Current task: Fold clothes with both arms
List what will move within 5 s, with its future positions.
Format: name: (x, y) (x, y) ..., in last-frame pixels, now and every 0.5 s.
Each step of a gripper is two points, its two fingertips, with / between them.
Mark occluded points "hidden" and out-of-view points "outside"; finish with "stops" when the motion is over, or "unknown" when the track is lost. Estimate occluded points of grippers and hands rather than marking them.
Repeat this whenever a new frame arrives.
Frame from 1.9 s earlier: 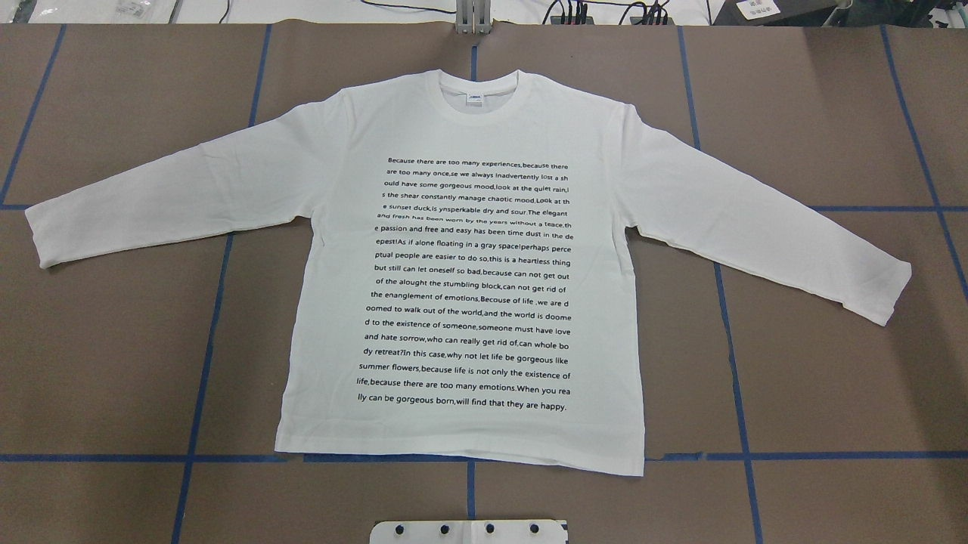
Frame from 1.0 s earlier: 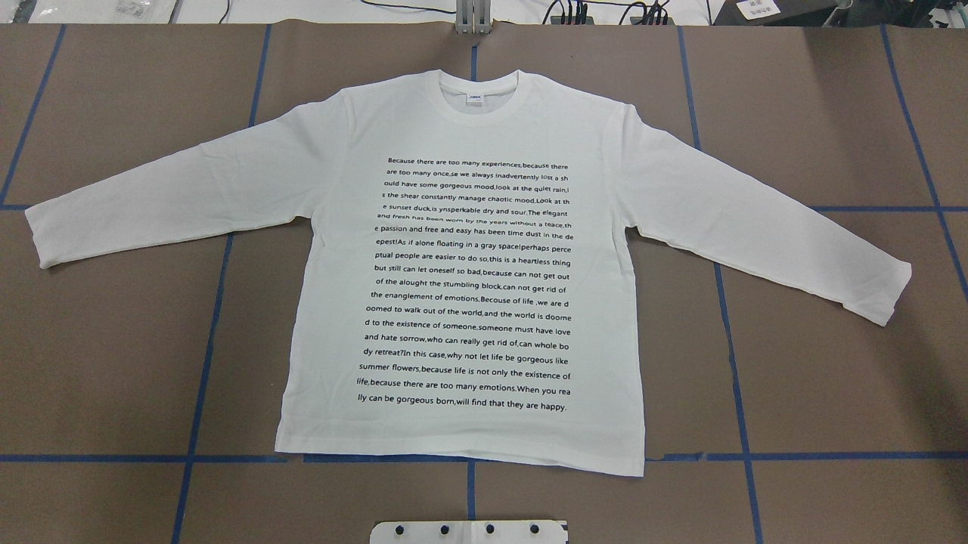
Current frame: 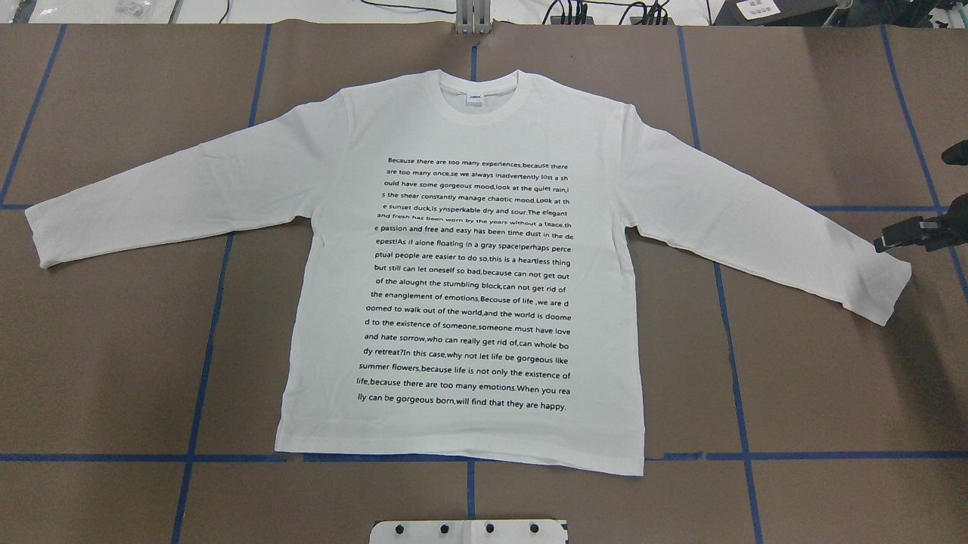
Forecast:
white printed long-sleeve shirt: (466, 266) (466, 266) (466, 266) (466, 266) (466, 266) (467, 265) (467, 263) (458, 262) (445, 264) (438, 265) (436, 267)
robot's right gripper: (877, 247)/(924, 246) (881, 262)/(923, 261) (883, 266)/(913, 265) (885, 268)/(912, 267) (892, 267)/(901, 267) (893, 245)/(894, 245) (874, 190)/(875, 190) (770, 120)/(771, 120) (598, 83)/(600, 83) (434, 95)/(436, 95) (371, 131)/(372, 131)

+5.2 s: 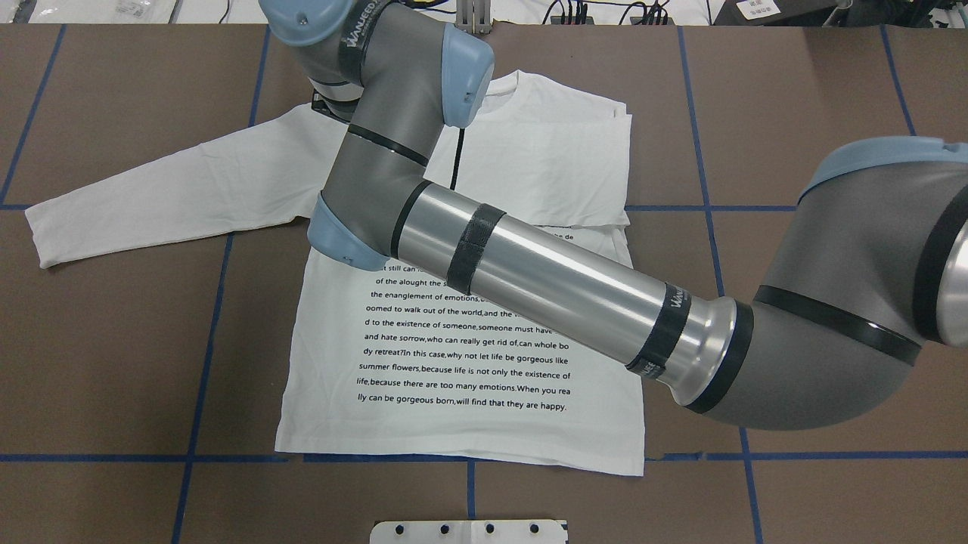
robot's left gripper: outside outside outside outside outside outside outside outside/(38, 263) (20, 251)/(63, 271) (38, 258)/(68, 273) (50, 265)/(67, 274)
robot's right gripper: (360, 131)/(363, 131) (335, 122)/(368, 126) (312, 117)/(376, 124) (334, 112)/(396, 122) (418, 110)/(477, 109) (557, 89)/(614, 79) (702, 90)/(756, 75) (797, 114)/(850, 99) stops

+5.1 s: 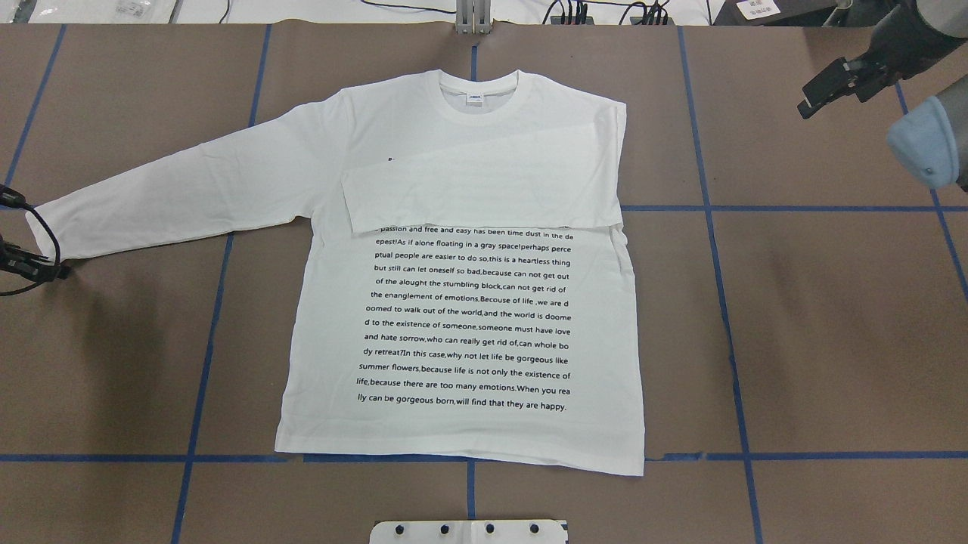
white printed long-sleeve shirt: (436, 267) (440, 267) (444, 267) (450, 269) (457, 271) (465, 273) stops
robot's left gripper: (50, 266)/(66, 274) (58, 262)/(59, 262) (70, 202)/(71, 203) (136, 106)/(137, 106) (297, 95)/(298, 94) (443, 139)/(445, 139) (518, 185)/(519, 185) (554, 240)/(555, 240) (538, 249)/(577, 251) (426, 206)/(480, 214) (288, 144)/(338, 163)
robot's right gripper: (802, 113)/(855, 98) (801, 112)/(854, 96) (801, 112)/(855, 96) (802, 114)/(856, 98) (804, 115)/(857, 100) (805, 117)/(858, 102) (806, 118)/(860, 103) (807, 119)/(861, 104) (791, 121)/(844, 106) (685, 138)/(741, 130) (555, 169)/(613, 166)

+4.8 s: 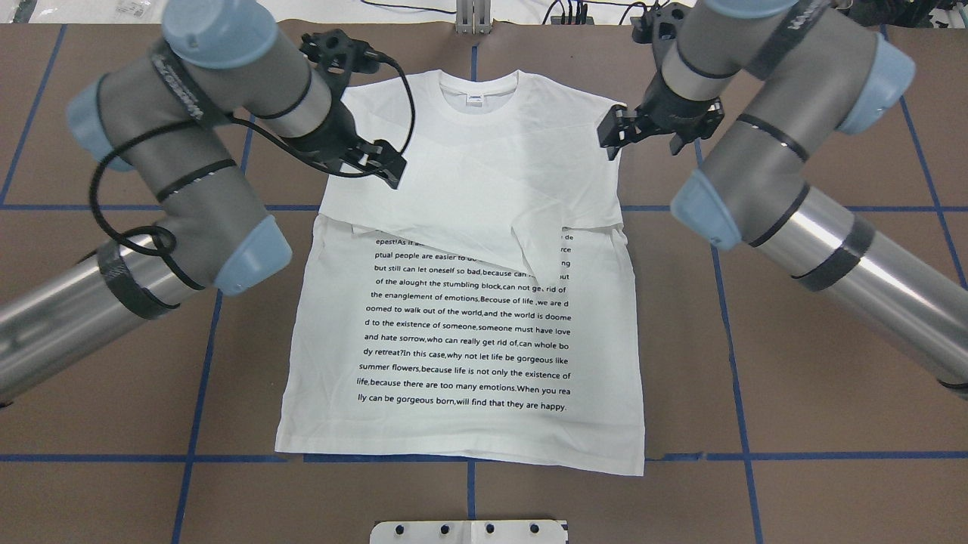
robot's left gripper: (343, 168)/(395, 183) (259, 136)/(307, 158) stops
robot's right gripper: (610, 156)/(667, 151) (513, 185)/(568, 182) (497, 213)/(549, 207) (508, 228)/(560, 219) (533, 231)/(583, 216) (603, 234)/(655, 211) (572, 215)/(624, 196) (505, 198)/(547, 191) (495, 222)/(524, 219) (503, 227)/(530, 223) (517, 226)/(527, 225)

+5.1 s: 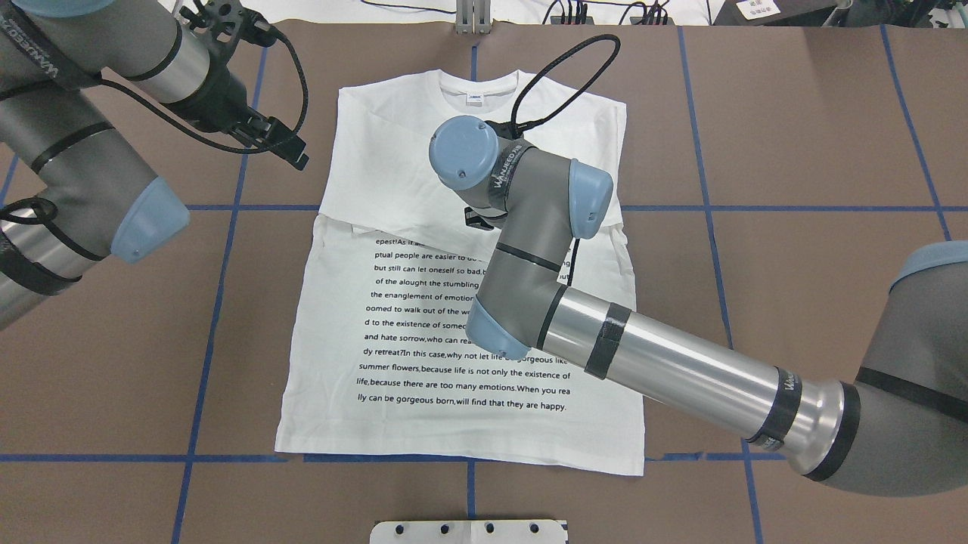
robot's left gripper: (256, 143)/(304, 164) (256, 141)/(304, 163) (257, 142)/(304, 164) (255, 144)/(303, 166) (261, 167)/(312, 180) (275, 251)/(330, 259) (286, 346)/(341, 349) (274, 402)/(329, 407) (272, 425)/(325, 431) (279, 430)/(321, 435) (282, 432)/(319, 436)
robot's right gripper: (520, 226)/(526, 225) (537, 223)/(538, 223) (593, 231)/(594, 231) (587, 230)/(615, 221) (574, 240)/(632, 229) (597, 313)/(660, 311) (611, 387)/(672, 388) (628, 407)/(687, 408) stops

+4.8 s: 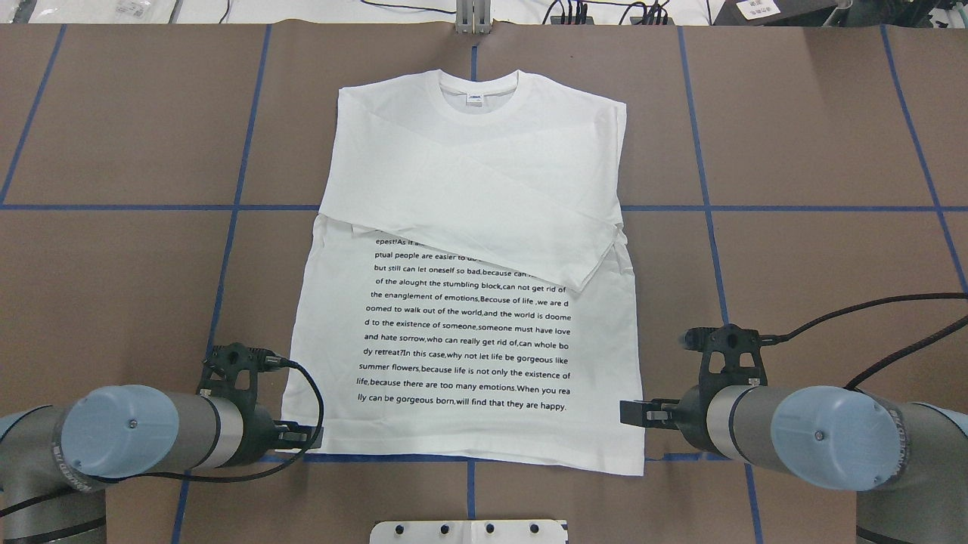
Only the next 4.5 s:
robot's left gripper: (282, 431)/(319, 435) (282, 435)/(318, 439) (281, 442)/(312, 446) (298, 445)/(301, 445) (307, 451)/(308, 452) stops
robot's right gripper: (627, 409)/(687, 410) (627, 410)/(686, 411) (626, 412)/(686, 412) (625, 416)/(684, 416) (616, 432)/(675, 437) (615, 444)/(665, 459) (622, 448)/(665, 468) (622, 454)/(659, 473) (625, 458)/(640, 466) (626, 460)/(626, 460)

